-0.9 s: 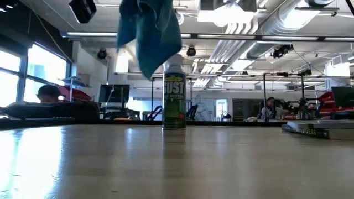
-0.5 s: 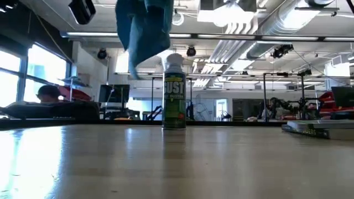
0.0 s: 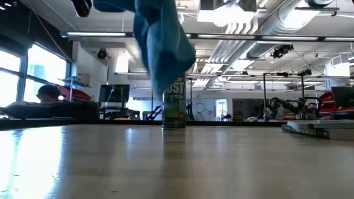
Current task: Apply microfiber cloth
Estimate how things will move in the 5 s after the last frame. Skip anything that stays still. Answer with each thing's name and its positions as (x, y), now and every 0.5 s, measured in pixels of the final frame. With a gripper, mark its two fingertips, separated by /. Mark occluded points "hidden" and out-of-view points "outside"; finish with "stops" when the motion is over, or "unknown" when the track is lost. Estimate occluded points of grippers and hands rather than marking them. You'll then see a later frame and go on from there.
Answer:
blue microfiber cloth: (159, 35) (173, 66) (200, 107) (195, 115) (195, 118) stops
pink smartphone: hidden (96, 40) (76, 81) (57, 107) (37, 113) (25, 121) (25, 129) stops
left gripper: outside (98, 41)/(95, 39) (80, 82)/(78, 79) (58, 107)/(59, 103) (26, 117)/(32, 111) (5, 124)/(15, 118) (3, 125)/(13, 123) (57, 85)/(64, 85) (75, 47)/(72, 36) (87, 26)/(77, 10) (88, 33)/(85, 25)
right gripper: outside outside (174, 69)/(177, 71) (164, 85)/(168, 87) (160, 70)/(169, 75) (165, 38)/(173, 45) (207, 14)/(208, 26) (262, 0)/(257, 12) (276, 14)/(269, 26) (283, 26)/(278, 35) (277, 43)/(274, 48)

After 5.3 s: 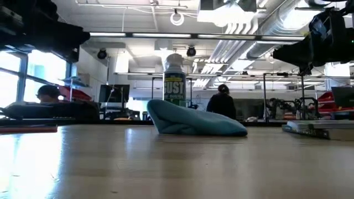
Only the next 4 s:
left gripper: (90, 37)/(90, 34) (83, 32)/(83, 29) (76, 26)/(76, 23) (84, 33)/(84, 30) stops

